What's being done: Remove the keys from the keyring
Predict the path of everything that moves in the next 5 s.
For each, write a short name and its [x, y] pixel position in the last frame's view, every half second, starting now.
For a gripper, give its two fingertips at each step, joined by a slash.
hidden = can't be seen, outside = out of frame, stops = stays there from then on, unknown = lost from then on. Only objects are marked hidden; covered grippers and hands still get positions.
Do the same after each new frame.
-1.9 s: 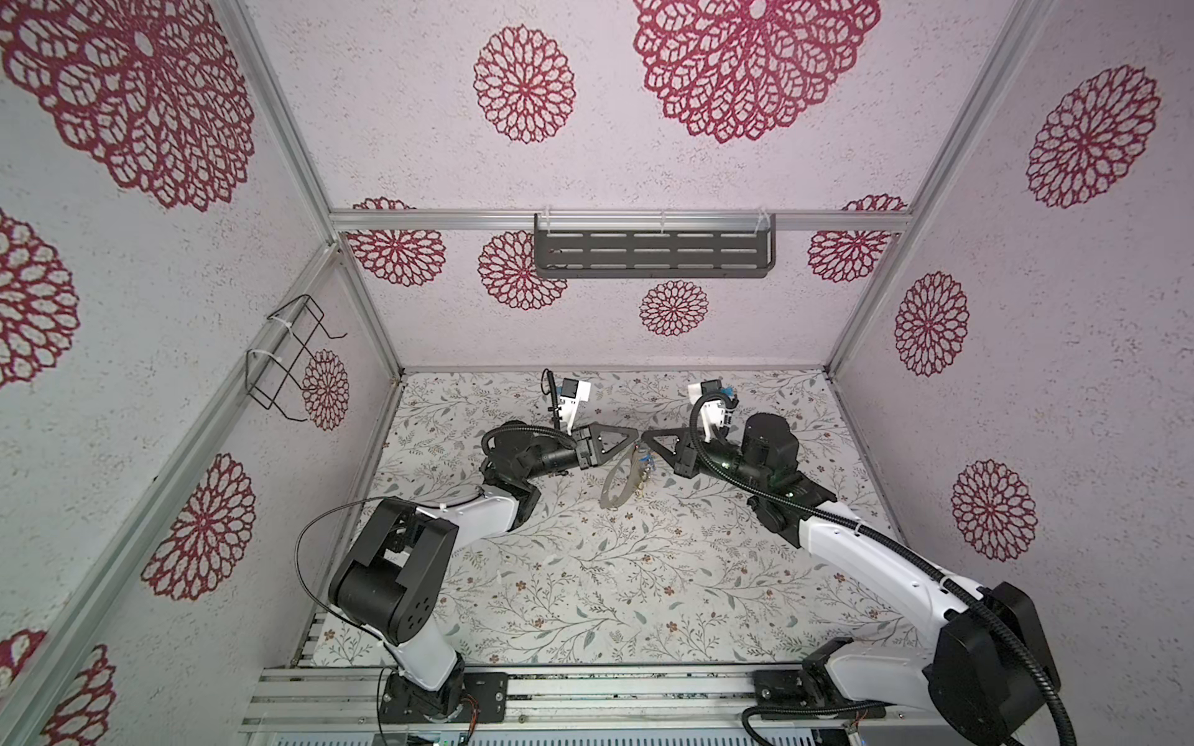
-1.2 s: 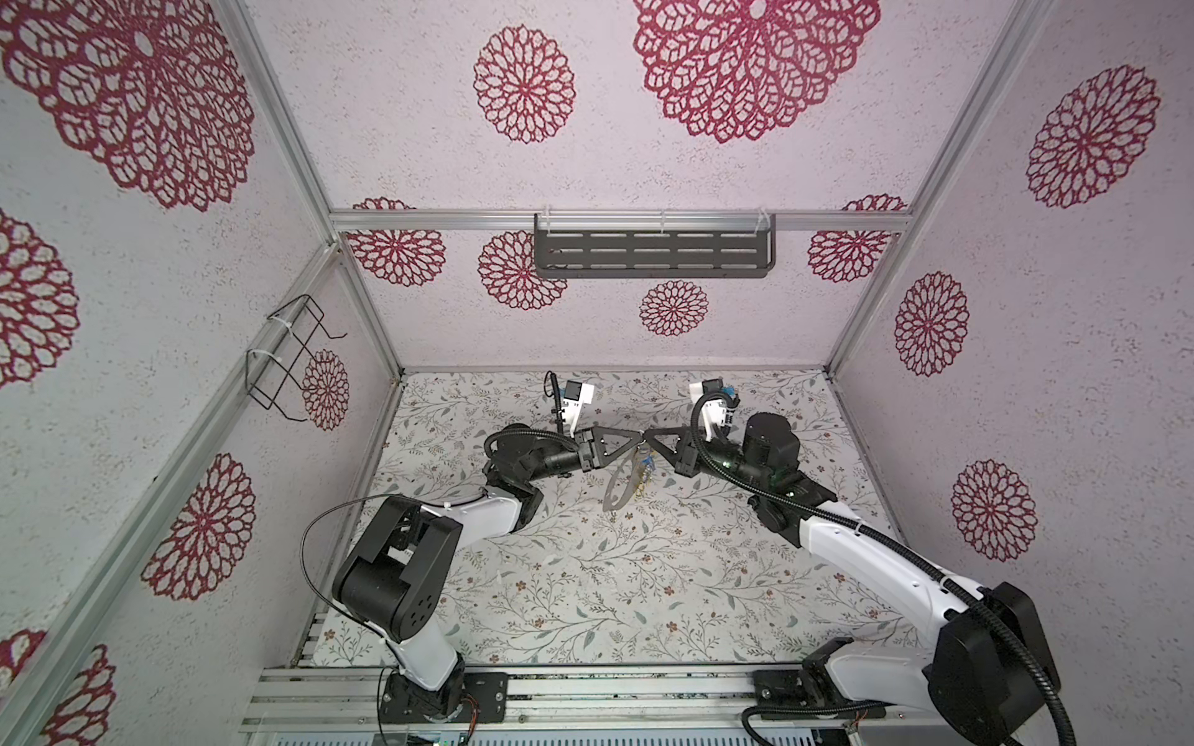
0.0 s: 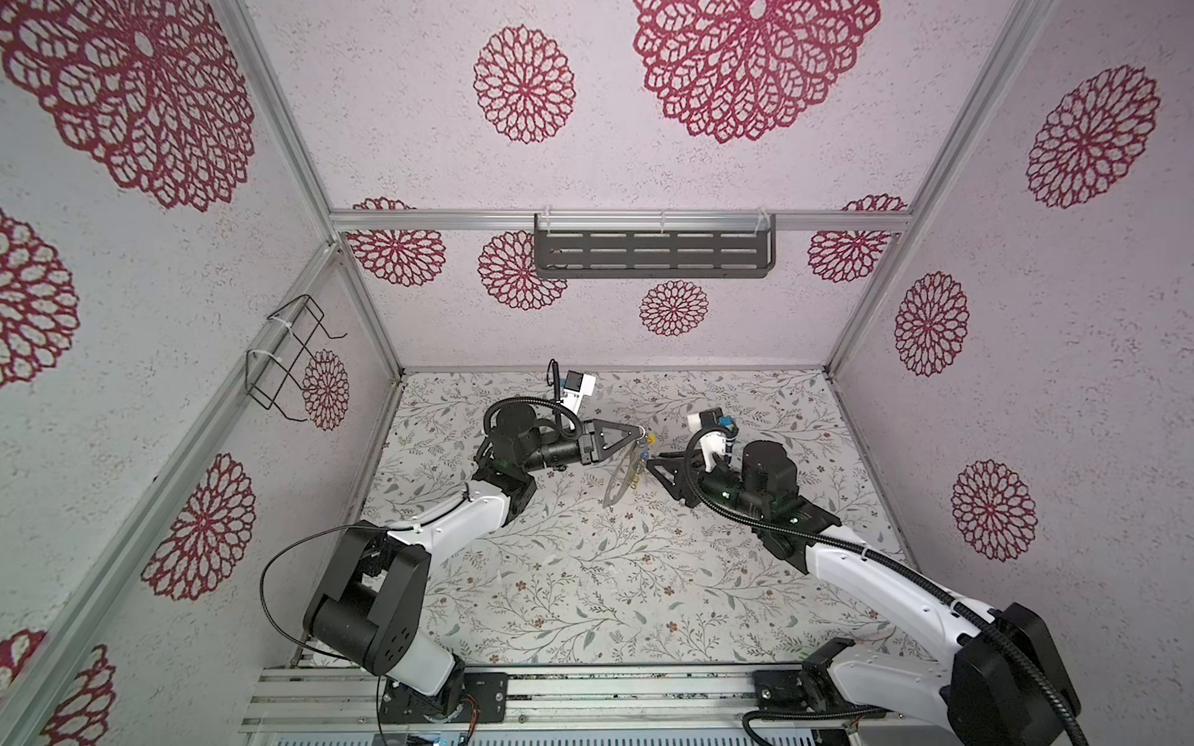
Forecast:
metal keyring with blue and yellow keys: [627, 468] [621, 470] [625, 463] [625, 476] [632, 485] [641, 484] [648, 484] [642, 501] [640, 497] [637, 494] [637, 488]
robot's left gripper: [637, 431]/[637, 431] [636, 433]/[636, 433] [636, 433]/[637, 433] [636, 438]/[636, 438] [641, 448]/[641, 448] [644, 448]/[645, 448] [652, 453]/[653, 454] [637, 471]/[637, 472] [636, 471]/[636, 472] [634, 464]/[634, 465] [631, 454]/[632, 454]
robot's right gripper: [647, 464]/[659, 458] [630, 451]/[646, 440] [627, 450]/[632, 446] [641, 452]/[642, 451] [653, 453]/[654, 452] [649, 444]/[651, 443] [656, 447]/[658, 447] [646, 465]/[647, 465] [646, 469]/[648, 469] [646, 465]/[647, 465] [647, 458]/[648, 458]

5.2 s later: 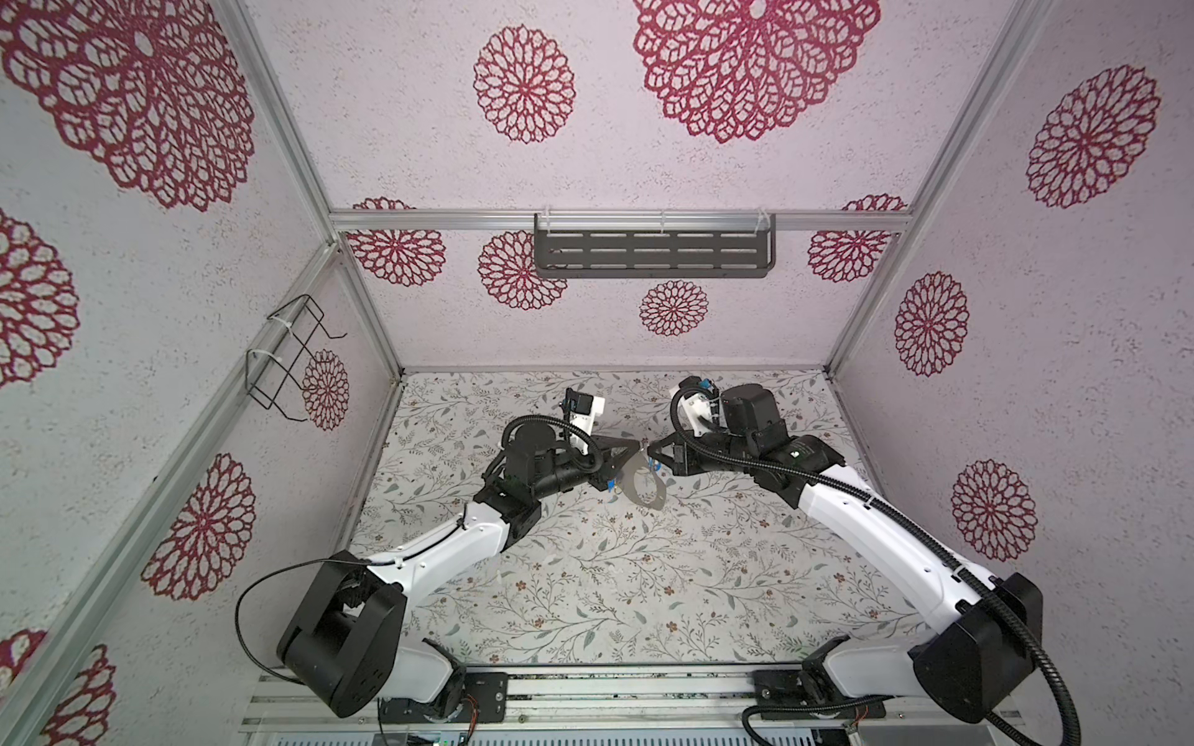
robot's left gripper: [636, 444]/[636, 444] [641, 442]/[641, 443] [650, 448]/[650, 449] [648, 460]/[648, 461] [641, 467]/[641, 468] [636, 461]/[637, 462] [636, 450]/[636, 451] [641, 436]/[642, 436] [643, 431]/[644, 431] [646, 434]/[647, 434] [653, 435]/[653, 436]
robot's right gripper: [652, 450]/[653, 450] [658, 445]/[659, 444] [655, 441]/[656, 441] [656, 452]/[657, 452] [651, 463]/[652, 463] [650, 464]/[651, 464] [651, 458]/[652, 458] [659, 446]/[661, 446] [668, 437]/[669, 437] [671, 437]/[672, 437] [670, 427]/[671, 427]

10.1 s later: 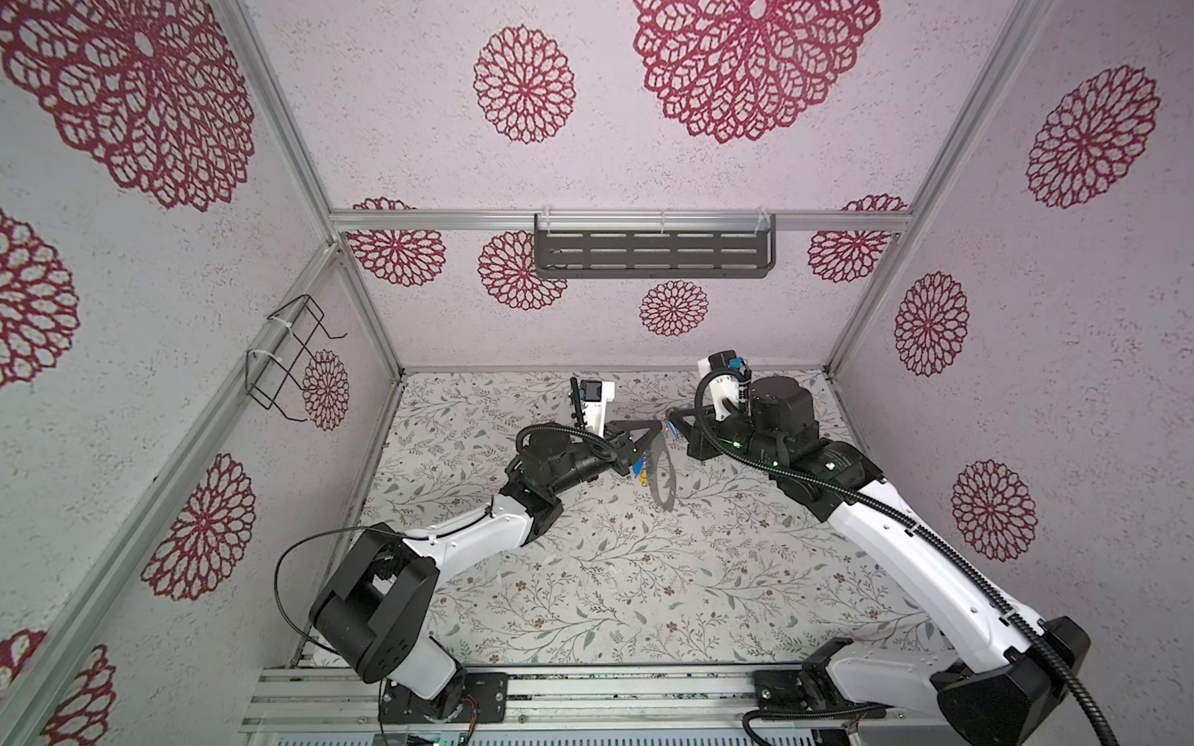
metal keyring with blue and yellow keys: [659, 468] [653, 473] [649, 473] [648, 476] [645, 487] [642, 485] [643, 473] [645, 462] [640, 446] [630, 444] [629, 454]
robot's left gripper: [658, 424]/[659, 424] [653, 434]/[654, 434] [647, 436]/[648, 437] [646, 440]/[647, 440] [645, 455]/[645, 455] [641, 447]/[642, 448] [634, 432]/[634, 433] [634, 420]/[635, 421] [641, 405]/[641, 405] stops
robot's right gripper: [673, 416]/[674, 416] [660, 419]/[662, 419] [651, 425]/[652, 425] [648, 425]/[650, 425] [653, 441]/[654, 441] [657, 443]/[658, 444] [656, 434]/[657, 434] [655, 435]/[656, 435] [671, 437]/[680, 437] [667, 415]/[674, 414] [643, 414]/[648, 413]

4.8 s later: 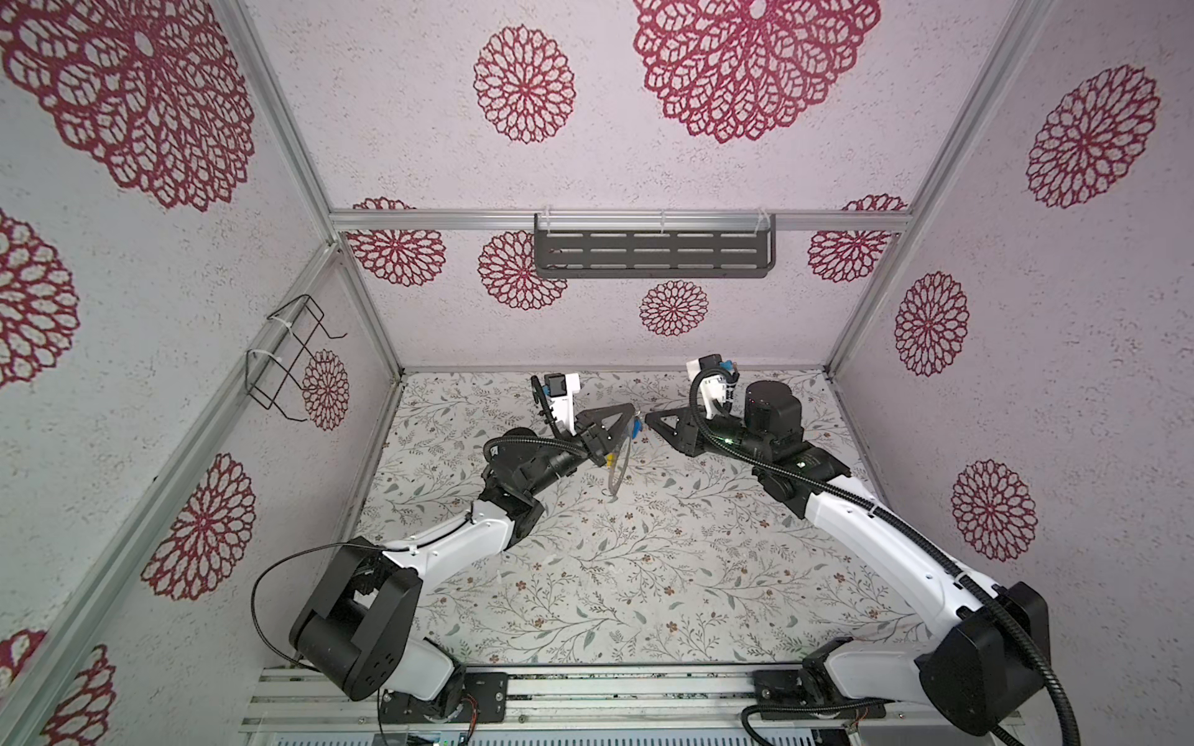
metal keyring with blue and yellow keys: [621, 455] [642, 453] [642, 446] [635, 448] [633, 448] [629, 445] [628, 448] [636, 461] [627, 485] stops
robot's left gripper: [631, 407]/[632, 407] [633, 408]/[634, 408] [636, 406]/[636, 406] [636, 405]/[636, 405] [635, 402]/[635, 402] [635, 401]/[635, 401] [636, 402]/[636, 402] [613, 416]/[621, 422] [620, 434]/[626, 445] [624, 451]/[628, 461] [627, 454]/[630, 461]
robot's right gripper: [647, 417]/[652, 416] [645, 410]/[651, 409] [644, 405]/[647, 404] [641, 405]/[644, 404] [638, 405]/[640, 404] [637, 407]/[639, 406] [639, 407]/[639, 407] [647, 412]/[648, 412] [644, 460]/[644, 459] stops

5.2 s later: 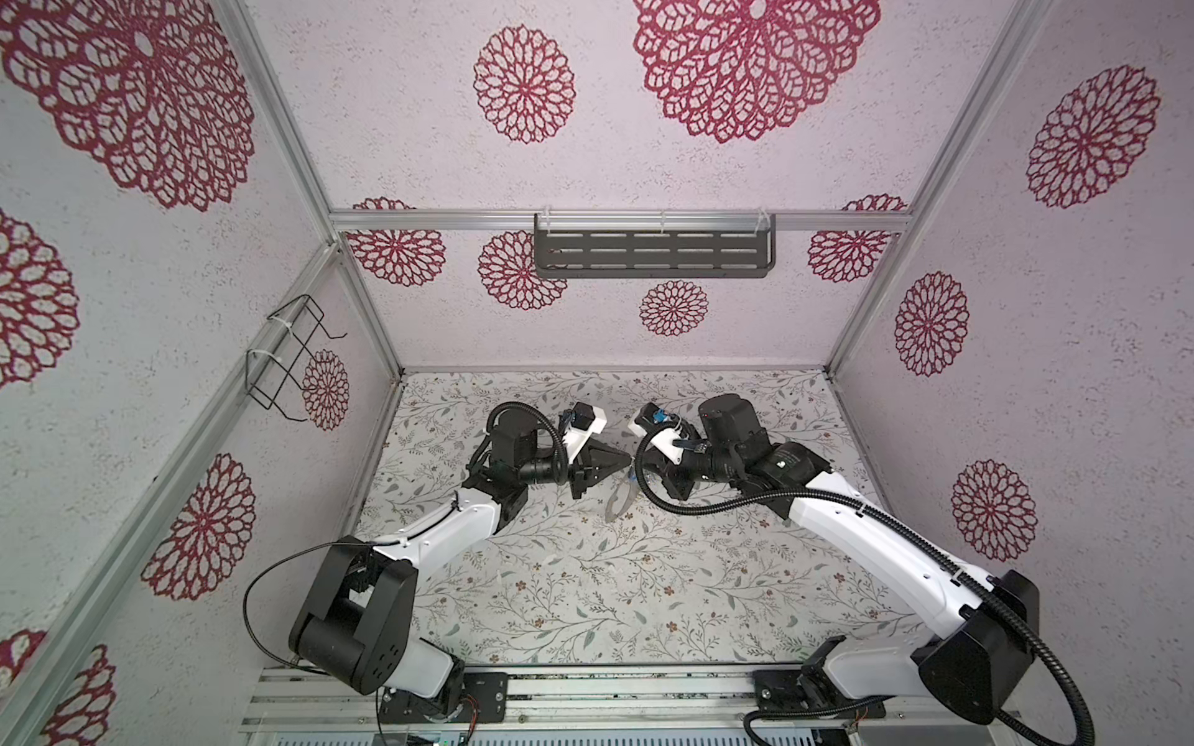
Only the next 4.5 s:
robot's left gripper: [628, 457]/[629, 461] [630, 459]/[632, 464] [633, 462]/[633, 463] [630, 456]/[630, 457] [631, 449]/[631, 450] [631, 449]/[632, 449] [632, 449]/[632, 449] [632, 447]/[632, 447] [631, 445]/[632, 446] [626, 434]/[626, 435]
robot's right gripper: [636, 463]/[637, 462] [636, 464]/[636, 462] [637, 462]/[638, 461] [652, 447]/[664, 436] [646, 449]/[649, 445] [642, 448]/[646, 442] [646, 446]/[650, 440] [639, 444]/[642, 439] stops

